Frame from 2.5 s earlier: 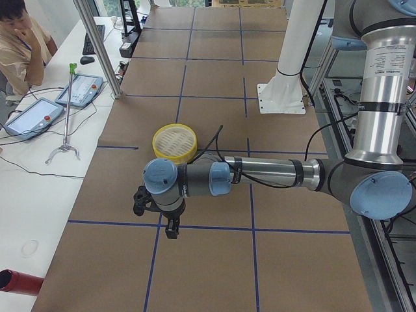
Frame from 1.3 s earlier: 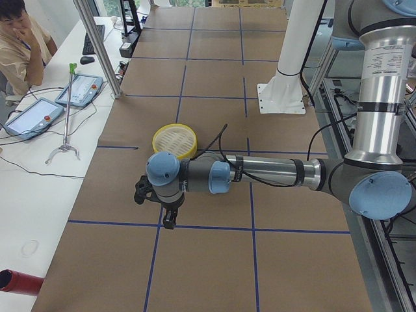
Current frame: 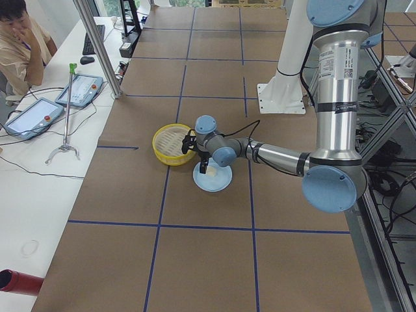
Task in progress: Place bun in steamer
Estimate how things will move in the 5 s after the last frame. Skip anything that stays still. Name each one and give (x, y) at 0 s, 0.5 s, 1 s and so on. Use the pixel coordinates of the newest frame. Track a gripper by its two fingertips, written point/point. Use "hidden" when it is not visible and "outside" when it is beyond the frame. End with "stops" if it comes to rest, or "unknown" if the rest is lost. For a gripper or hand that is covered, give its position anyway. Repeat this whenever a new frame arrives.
small white bun: (211, 172) (211, 172) (211, 172) (210, 170) (206, 155) (194, 142) (179, 133) (180, 139) stops
black robot gripper: (203, 174)/(204, 168) (205, 177)/(206, 170) (206, 176)/(208, 171) (207, 172)/(208, 169) (203, 157)/(204, 154) (192, 145)/(193, 141) (178, 136)/(179, 132) (180, 142)/(180, 138) (180, 145)/(180, 141) (178, 146)/(179, 141) (177, 148)/(178, 141)

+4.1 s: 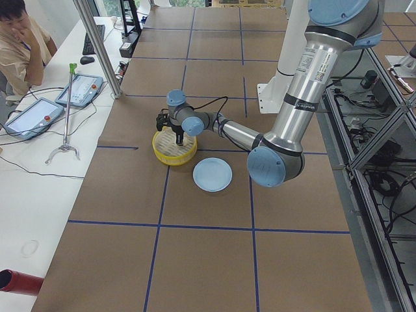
black robot gripper: (179, 145)/(180, 141) (178, 147)/(179, 141) (177, 148)/(178, 141) (159, 149)/(161, 142) (158, 188)/(160, 180) (156, 227)/(159, 217) (161, 236)/(164, 226) (169, 234)/(171, 225) (176, 232)/(178, 223) (177, 231)/(179, 222) (176, 229)/(178, 220)

